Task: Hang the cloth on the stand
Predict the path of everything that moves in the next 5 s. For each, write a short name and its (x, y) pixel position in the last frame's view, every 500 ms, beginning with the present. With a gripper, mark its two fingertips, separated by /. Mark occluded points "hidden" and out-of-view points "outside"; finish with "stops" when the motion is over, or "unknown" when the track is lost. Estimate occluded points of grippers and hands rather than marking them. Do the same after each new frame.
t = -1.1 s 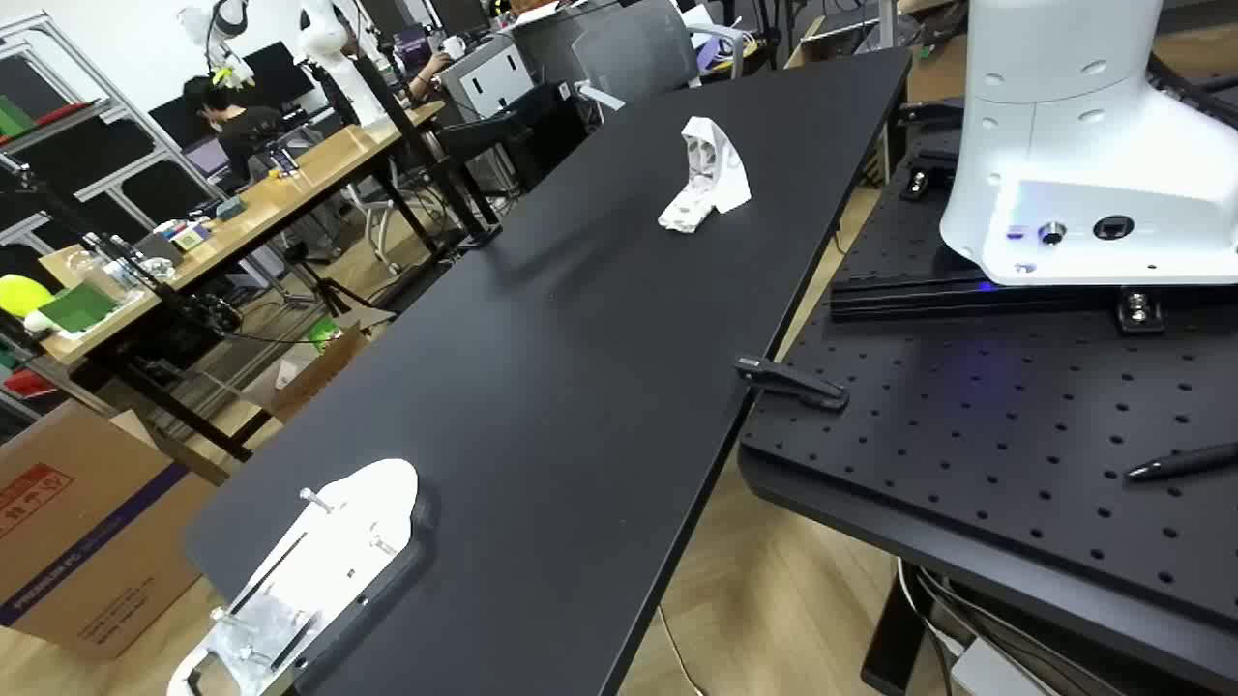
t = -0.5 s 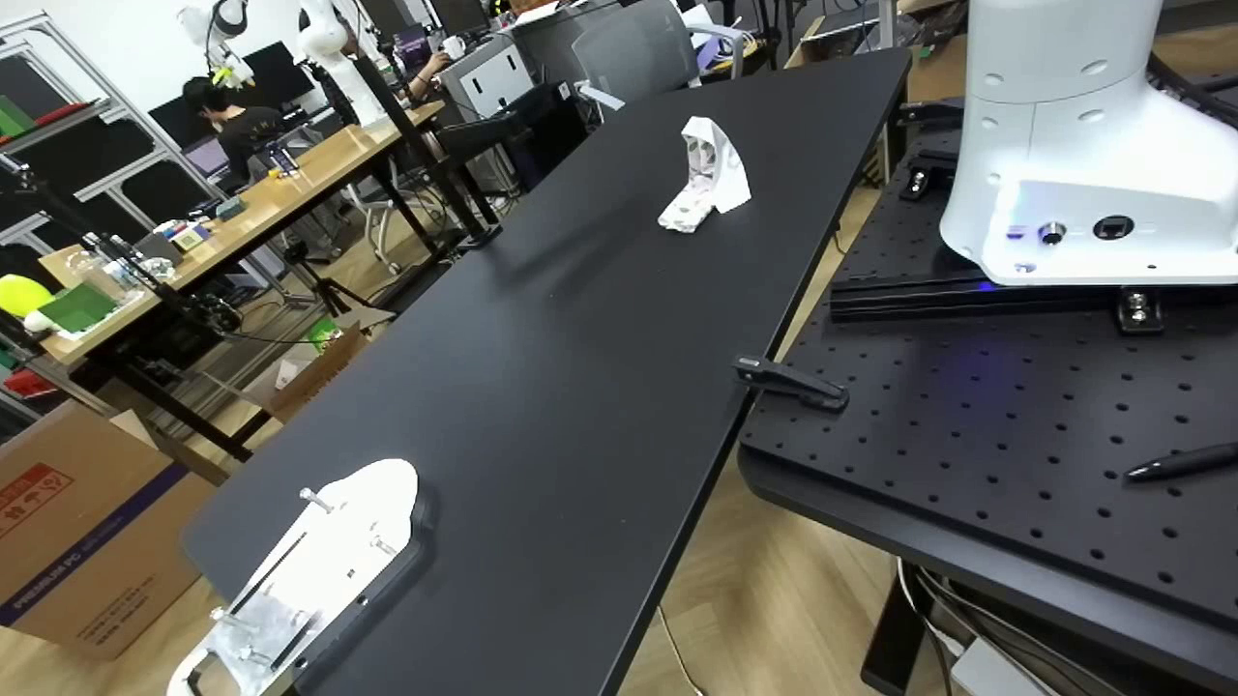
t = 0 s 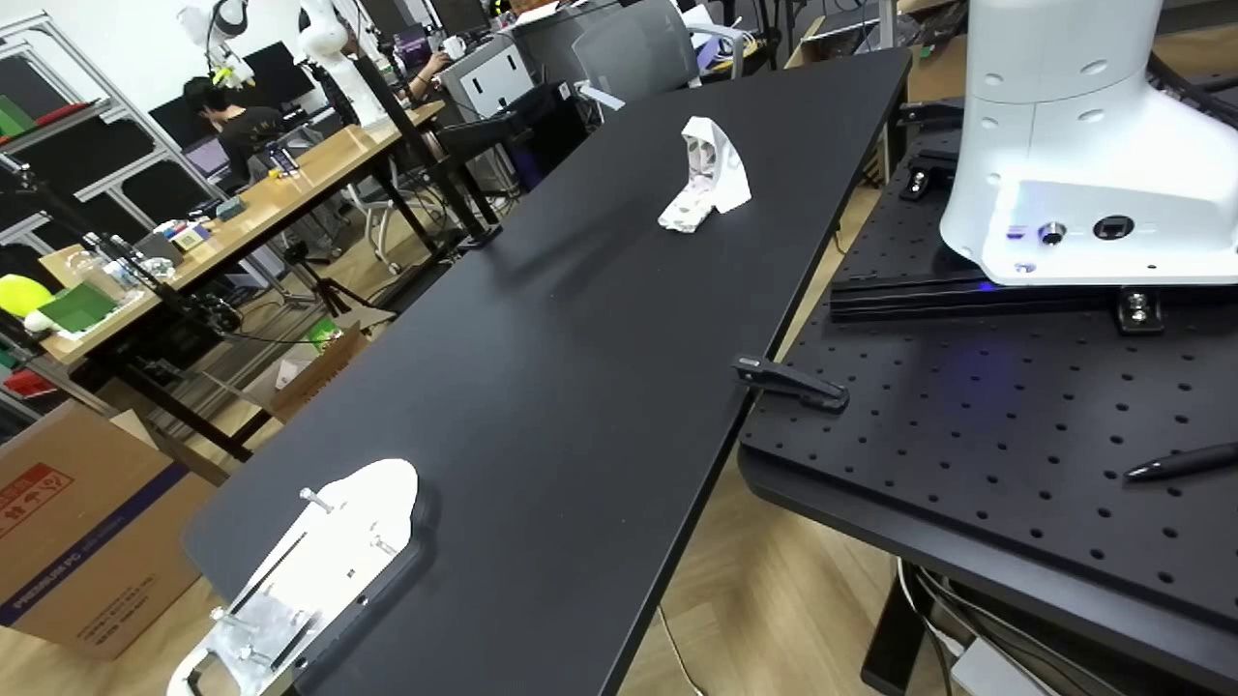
white patterned cloth: (706, 178) (706, 178) (706, 178) (706, 178) (706, 178) (706, 178) (706, 178) (707, 176) (710, 173) (705, 137) (646, 87)
black robot gripper: outside outside outside outside (703, 113)/(732, 80) (705, 137)/(732, 103) (701, 150)/(720, 122) (702, 151)/(712, 134) (707, 144)/(712, 135) (692, 90)/(696, 82) (615, 27)/(620, 21)

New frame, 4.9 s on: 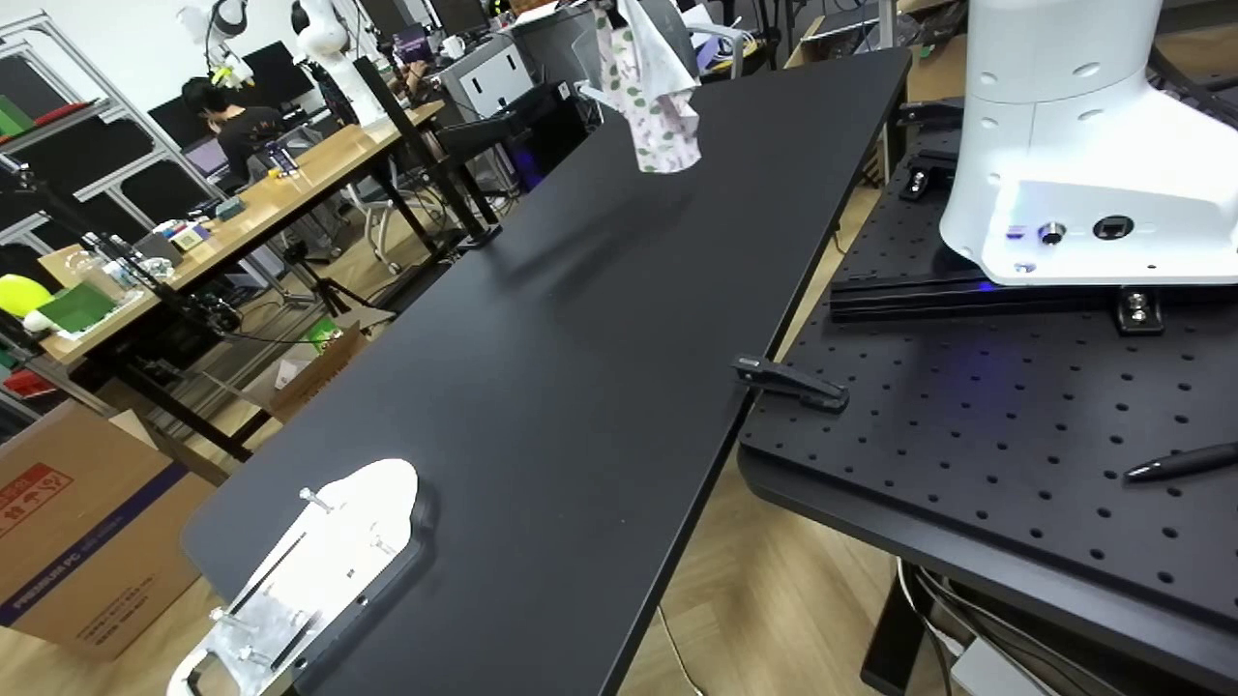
white patterned cloth: (648, 87) (633, 87) (602, 89) (550, 91) (497, 108) (471, 105) (476, 120) (486, 134) (495, 149) stops
black robot gripper: (617, 27)/(623, 21) (599, 23)/(605, 18) (574, 23)/(580, 18) (513, 32)/(518, 26) (445, 64)/(451, 58) (413, 70)/(418, 64) (427, 91)/(433, 85) (462, 112)/(468, 106) (486, 137)/(491, 130) (484, 147)/(502, 126) (474, 147)/(503, 116)

